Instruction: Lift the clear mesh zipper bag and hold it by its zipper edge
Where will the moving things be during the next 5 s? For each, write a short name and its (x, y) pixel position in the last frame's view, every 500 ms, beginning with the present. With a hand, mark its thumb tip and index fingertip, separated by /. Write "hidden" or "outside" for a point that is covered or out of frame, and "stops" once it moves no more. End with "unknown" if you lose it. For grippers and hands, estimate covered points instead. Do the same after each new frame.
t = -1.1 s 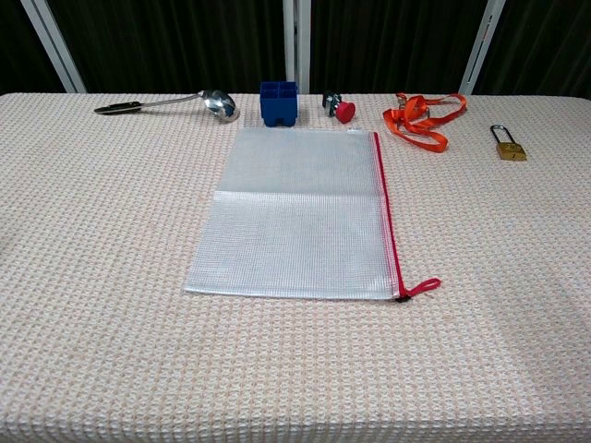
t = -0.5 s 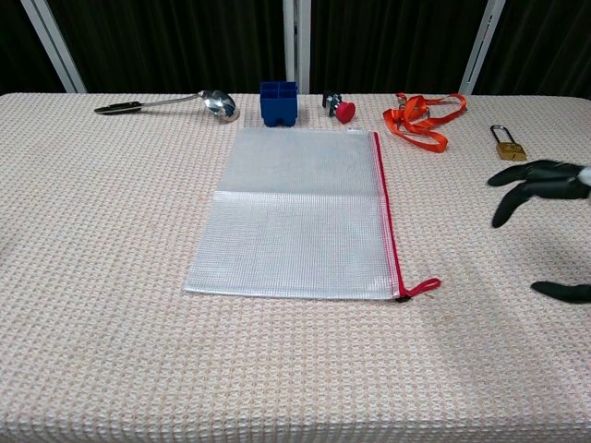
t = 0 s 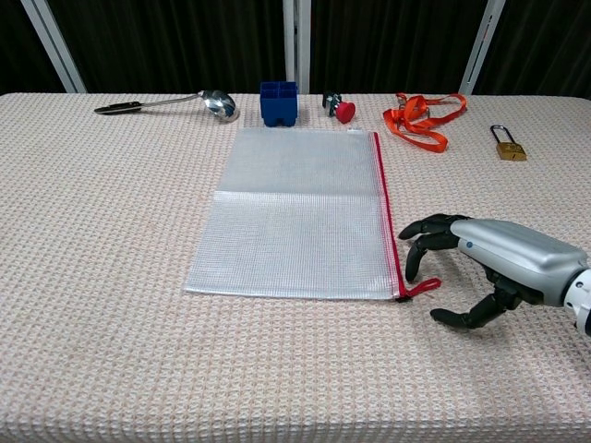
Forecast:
clear mesh zipper bag: (301, 212) (299, 212) (297, 212) (296, 209) (289, 186) (261, 146) (206, 116) (189, 111) (188, 111) (183, 108) (175, 101)
left robot hand: outside outside outside outside outside (78, 98)/(104, 41) (143, 79)/(150, 32) (176, 63)/(166, 27) (178, 53)/(165, 34) (166, 43)/(156, 35) (153, 33)/(144, 27)
right robot hand: (432, 314)/(410, 280) (422, 305)/(406, 285) (418, 293)/(413, 288) (417, 259)/(412, 255) (379, 142)/(372, 138) (277, 27)/(270, 24) (205, 1)/(196, 0) (178, 0)/(170, 0) (176, 0)/(168, 0) (182, 0)/(175, 0) (207, 2)/(202, 0)

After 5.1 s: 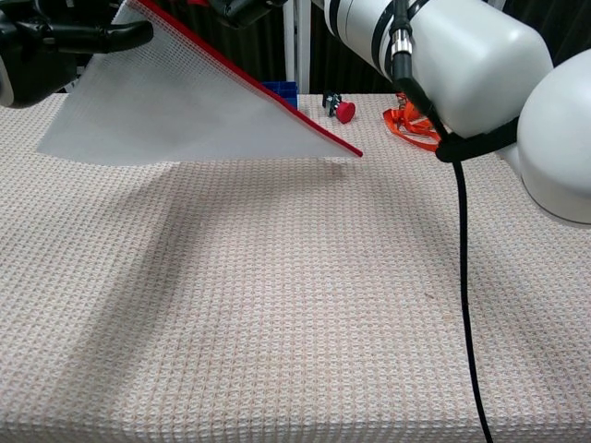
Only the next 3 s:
clear mesh zipper bag: (174, 100) (168, 99) (167, 98) (178, 97) (196, 98) (202, 98) (249, 176)
left robot hand: (151, 31)/(141, 26) (140, 11)/(132, 9) (120, 1)/(113, 1) (97, 6)/(91, 7) (75, 17)/(68, 18) (77, 19)/(66, 20) (74, 43)/(83, 34)
right robot hand: (212, 2)/(208, 0) (226, 17)/(221, 9) (263, 34)/(258, 26) (334, 51)/(329, 43) (422, 68)/(416, 61) (441, 80)/(436, 73) (455, 135)/(447, 129)

